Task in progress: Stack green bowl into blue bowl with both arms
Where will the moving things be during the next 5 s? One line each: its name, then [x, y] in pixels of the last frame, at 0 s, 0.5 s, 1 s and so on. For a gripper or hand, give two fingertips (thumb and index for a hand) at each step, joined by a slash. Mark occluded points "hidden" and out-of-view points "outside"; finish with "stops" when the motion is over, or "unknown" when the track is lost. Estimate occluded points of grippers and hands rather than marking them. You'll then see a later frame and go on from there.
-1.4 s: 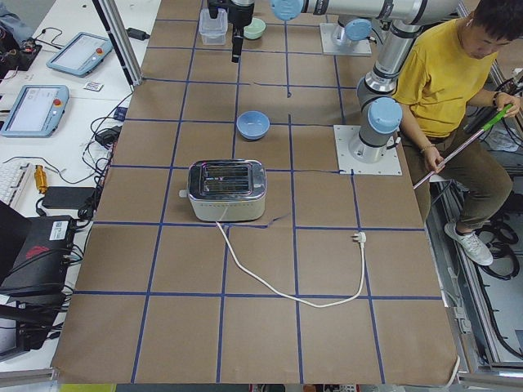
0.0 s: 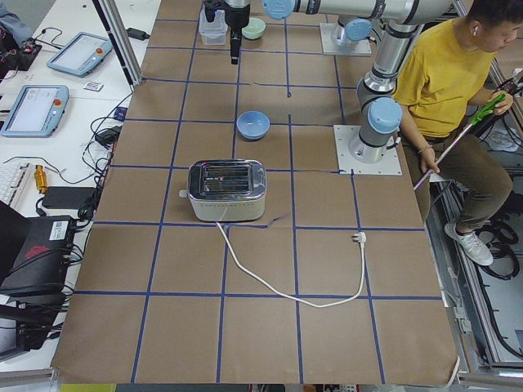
blue bowl: [253, 125] [253, 125] [253, 125] [253, 125] [253, 125] [253, 125] [253, 125] [253, 125] [253, 125] [250, 120] [249, 101]
hand on the left: [437, 166]/[436, 173] [438, 165]/[436, 173] [438, 165]/[436, 173] [440, 165]/[437, 173] [443, 166]/[440, 174] [446, 167]/[443, 174] [444, 163]/[440, 171] [443, 161]/[439, 170] [443, 161]/[439, 169] [444, 159]/[441, 168] [448, 160]/[444, 169]
hand on the right: [500, 96]/[498, 108] [496, 94]/[496, 106] [492, 93]/[493, 103] [490, 91]/[492, 102] [491, 91]/[492, 102] [491, 91]/[492, 101] [495, 88]/[498, 98] [497, 88]/[500, 97] [498, 89]/[501, 99] [503, 93]/[505, 103] [504, 91]/[506, 101]
robot's left gripper: [235, 66]/[236, 49] [236, 65]/[237, 49] [236, 65]/[237, 49] [237, 66]/[238, 50] [239, 67]/[239, 51] [239, 72]/[240, 55] [244, 110]/[245, 92] [252, 137]/[252, 119] [252, 145]/[252, 129] [250, 140]/[250, 136] [248, 118]/[248, 117]
robot's right gripper: outside outside outside outside outside outside outside outside [242, 19]/[244, 8] [243, 33]/[243, 22] [244, 39]/[244, 28]

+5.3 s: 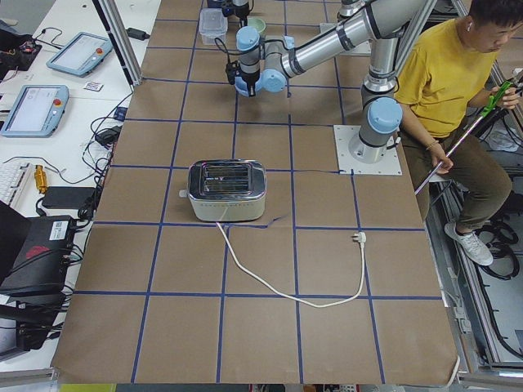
green bowl: [253, 27] [247, 21] [242, 16] hidden hidden hidden hidden [254, 62] [255, 68] [255, 73] [255, 73]
hand on the left: [451, 163]/[446, 171] [450, 158]/[448, 166] [448, 153]/[450, 161] [445, 153]/[450, 161] [442, 157]/[449, 162] [441, 157]/[447, 163] [441, 156]/[446, 164] stops
hand on the right: [503, 88]/[506, 97] [505, 89]/[508, 98] [506, 89]/[509, 99] [509, 89]/[512, 99] [512, 89]/[514, 100] [512, 89]/[515, 99] [512, 90]/[515, 99] [509, 88]/[510, 97] [500, 84]/[497, 93] [493, 80]/[487, 90] [499, 82]/[497, 93]
robot's left gripper: [252, 96]/[252, 95] [257, 82]/[257, 82] [258, 85]/[258, 84] [249, 84]/[246, 71] [238, 70]/[241, 56] [239, 67]/[240, 51] stops
robot's right gripper: [245, 38]/[245, 34] [243, 32]/[243, 31] [240, 22]/[240, 21] [238, 20]/[239, 19] [236, 23]/[236, 22] [240, 40]/[241, 39] [246, 60]/[246, 59] [248, 72]/[248, 72] [247, 75]/[248, 72] [236, 65]/[243, 54] [231, 29]/[236, 16]

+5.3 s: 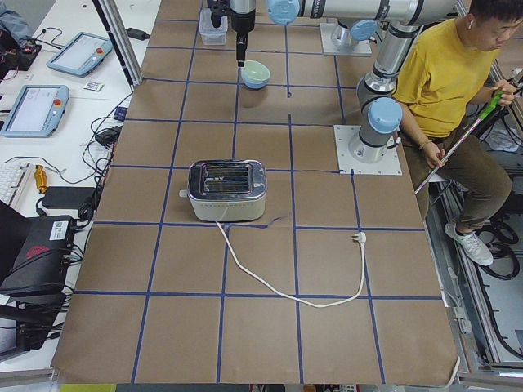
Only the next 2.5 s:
robot's right gripper: [237, 13]/outside outside outside stops

